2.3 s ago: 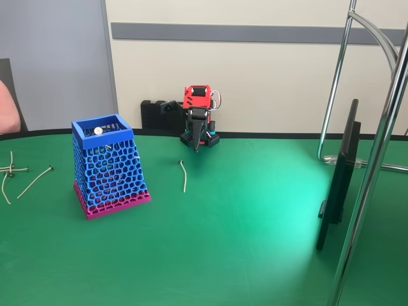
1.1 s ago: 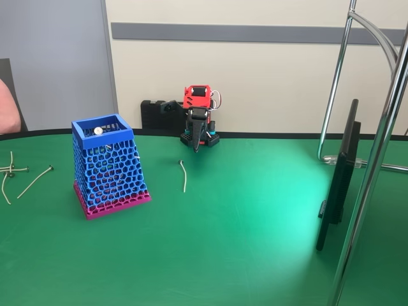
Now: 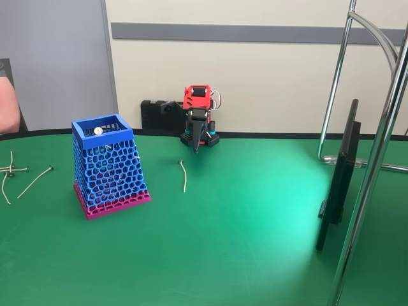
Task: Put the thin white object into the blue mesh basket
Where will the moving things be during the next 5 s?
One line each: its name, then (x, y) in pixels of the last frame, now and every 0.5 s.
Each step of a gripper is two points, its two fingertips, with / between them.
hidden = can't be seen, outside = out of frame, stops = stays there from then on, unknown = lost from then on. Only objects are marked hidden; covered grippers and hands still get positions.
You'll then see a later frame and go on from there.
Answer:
white candle wick with metal tab: (184, 175) (184, 175) (184, 175) (184, 175) (184, 175) (184, 175) (184, 175) (184, 175) (184, 175) (188, 173) (178, 168)
gripper: (195, 154)/(195, 154) (194, 149)/(194, 149) (190, 147)/(190, 147) (186, 150)/(186, 150) (185, 157)/(184, 157) (186, 161)/(178, 163) (187, 163)/(178, 166) (186, 162)/(178, 165) (185, 164)/(180, 166) (185, 165)/(184, 165) (174, 163)/(173, 163)

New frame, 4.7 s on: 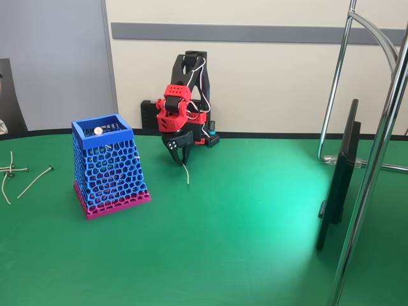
white candle wick with metal tab: (187, 172) (171, 165) (159, 142) (151, 114) (135, 96) (110, 95) (85, 95) (87, 110) (96, 129) (115, 141) (119, 143)
gripper: (184, 164)/(183, 165) (169, 162)/(169, 162) (150, 150)/(149, 150) (132, 127)/(131, 127) (107, 93)/(106, 93) (74, 61)/(74, 61) (57, 66)/(57, 66) (56, 97)/(56, 96) (69, 119)/(70, 119) (88, 122)/(91, 121) (112, 118)/(117, 116)

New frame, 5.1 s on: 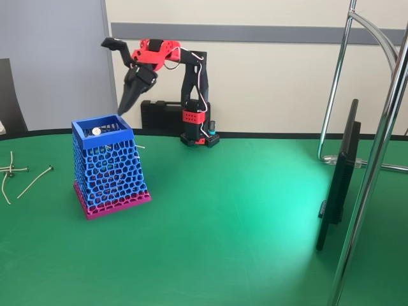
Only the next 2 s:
gripper: (119, 117)/(124, 114) (151, 122)/(157, 118) (181, 135)/(184, 130) (191, 145)/(191, 145) (193, 153)/(193, 153)

